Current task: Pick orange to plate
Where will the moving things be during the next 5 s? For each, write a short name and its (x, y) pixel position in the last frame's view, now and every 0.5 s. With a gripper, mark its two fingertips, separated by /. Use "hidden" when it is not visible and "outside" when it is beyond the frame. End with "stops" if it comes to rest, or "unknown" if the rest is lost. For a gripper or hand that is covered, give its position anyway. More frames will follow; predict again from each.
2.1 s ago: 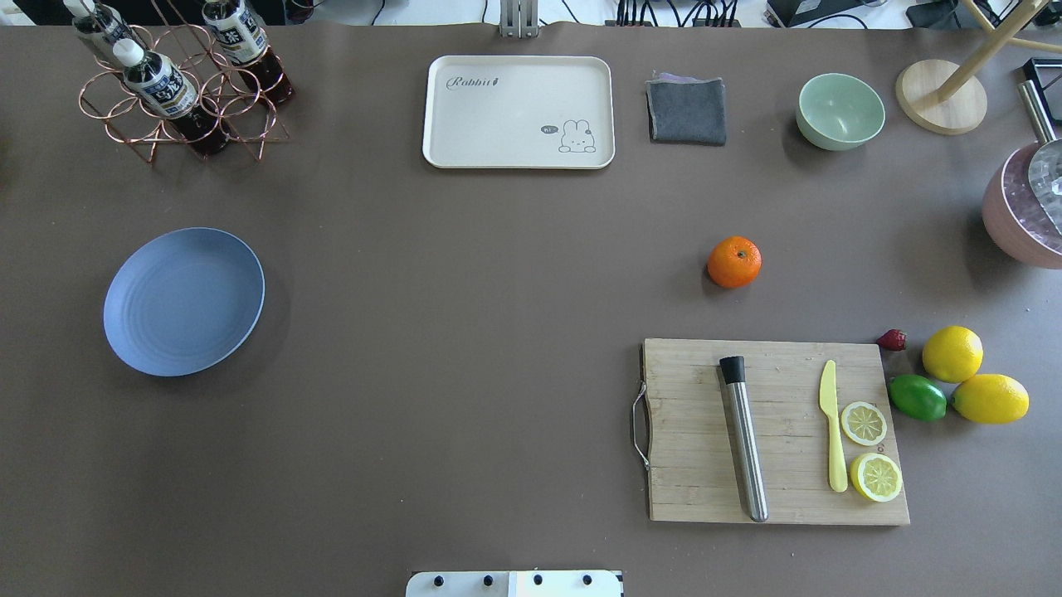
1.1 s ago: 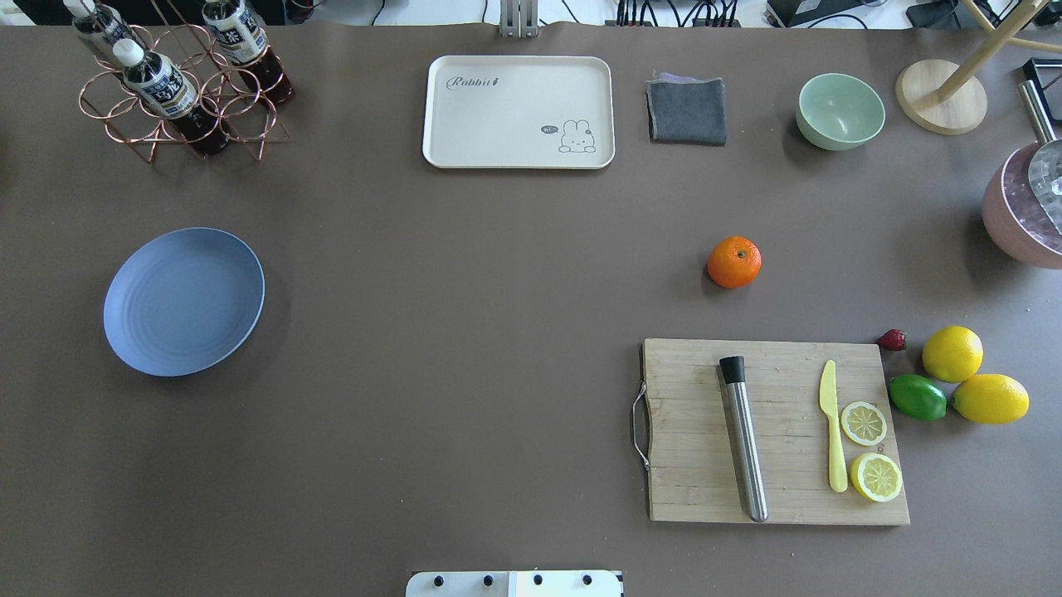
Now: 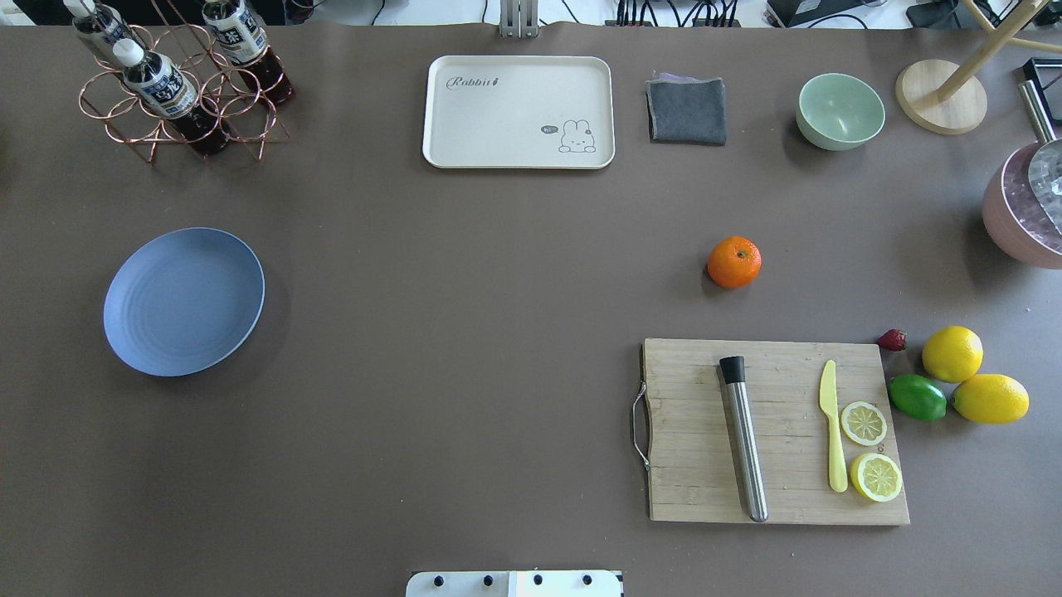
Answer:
robot's left gripper: outside outside outside outside outside outside outside outside outside outside outside/(19, 231)

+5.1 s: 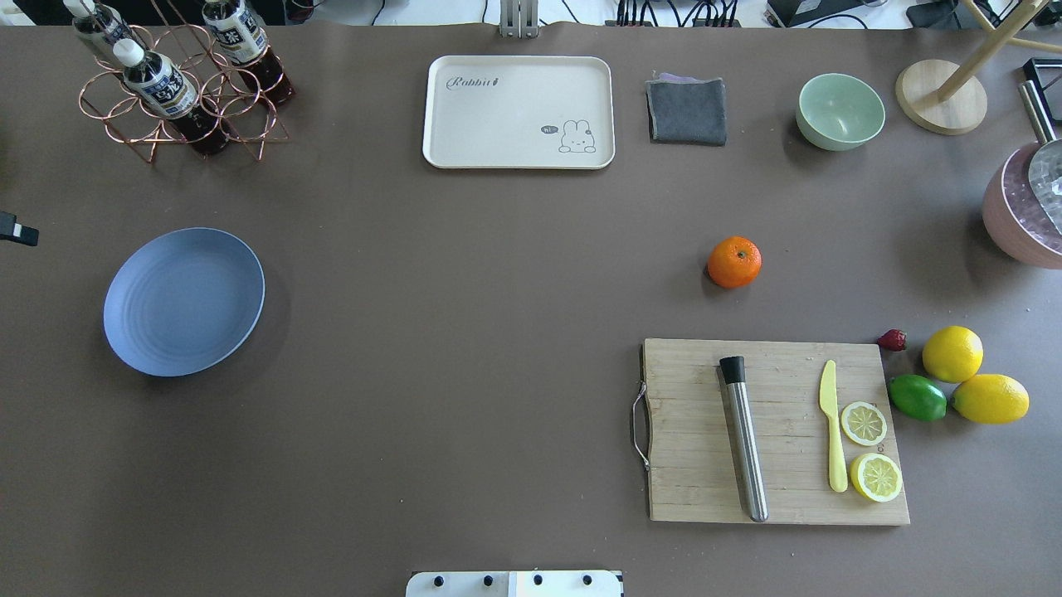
blue plate: (184, 302) (184, 302) (184, 302) (191, 300) (200, 292) (256, 282) (361, 273) (465, 264) (510, 296) (538, 325) (535, 325)
robot's left gripper: outside/(32, 237) (72, 281)/(120, 280) (93, 295)/(138, 295) (127, 289)/(145, 289) (138, 293)/(141, 293) (157, 261)/(160, 261) (258, 248)/(261, 247) (387, 273)/(390, 272) (456, 320)/(459, 319) (463, 337)/(466, 337) (436, 315)/(472, 304)
robot's right gripper: outside (1023, 198)/outside (1003, 195)/outside (997, 189)/(1060, 198) (996, 190)/(1059, 199) (965, 183)/(1027, 191) (853, 184)/(915, 195) (766, 200)/(826, 212) (712, 209)/(771, 221) (701, 222)/(759, 232) (697, 231)/(756, 241)

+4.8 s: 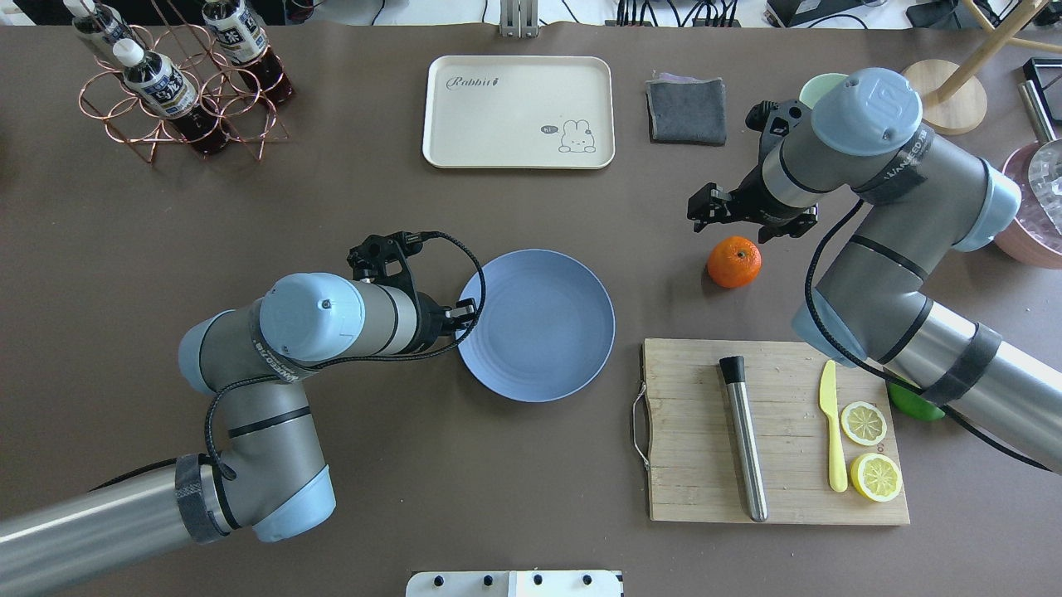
orange: (733, 262) (733, 262) (733, 262) (731, 261) (719, 252) (675, 265) (621, 284) (568, 321) (549, 328) (540, 327) (535, 325)
robot's left gripper: (455, 325)/(465, 322) (421, 310)/(475, 293) (421, 310)/(475, 292) (421, 309)/(476, 291) (403, 278)/(458, 260) (313, 228)/(372, 228) (205, 174)/(265, 188) (160, 170)/(221, 184) (138, 163)/(200, 179) stops
robot's right gripper: (698, 227)/(757, 237) (701, 237)/(759, 247) (704, 247)/(762, 255) (705, 252)/(760, 260) (698, 245)/(745, 252) (650, 237)/(699, 245) (577, 276)/(627, 285) (544, 310)/(594, 317) (522, 319)/(571, 325) (510, 316)/(560, 323) (505, 303)/(565, 315)

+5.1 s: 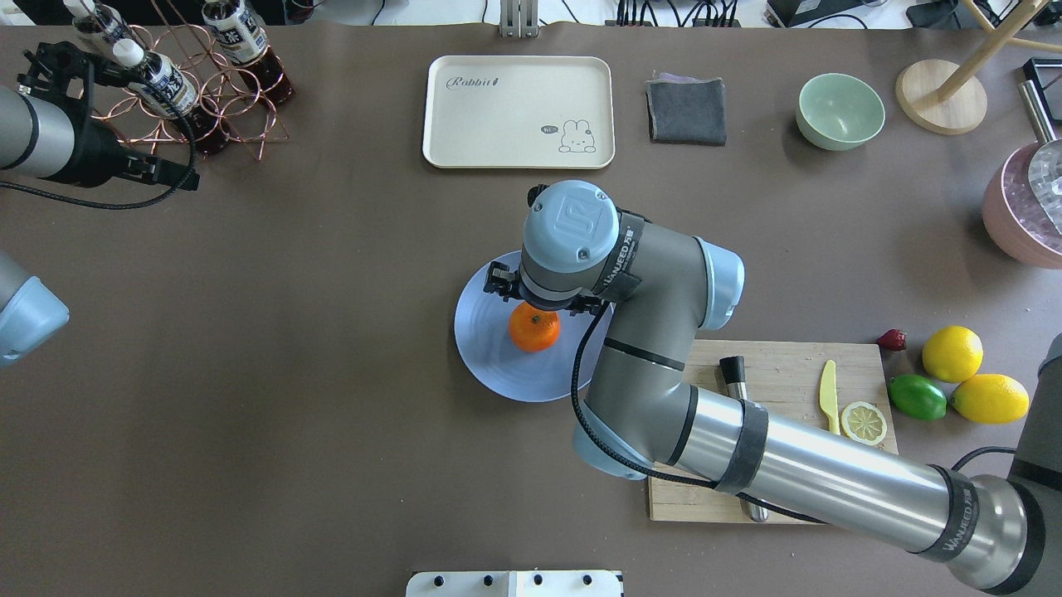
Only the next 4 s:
robot's left gripper: (132, 168)/(193, 183) (43, 178)/(105, 197) outside outside outside outside outside outside outside
robot's right gripper: (509, 297)/(569, 310) (594, 251)/(660, 262) (804, 222)/(875, 220) outside outside stops

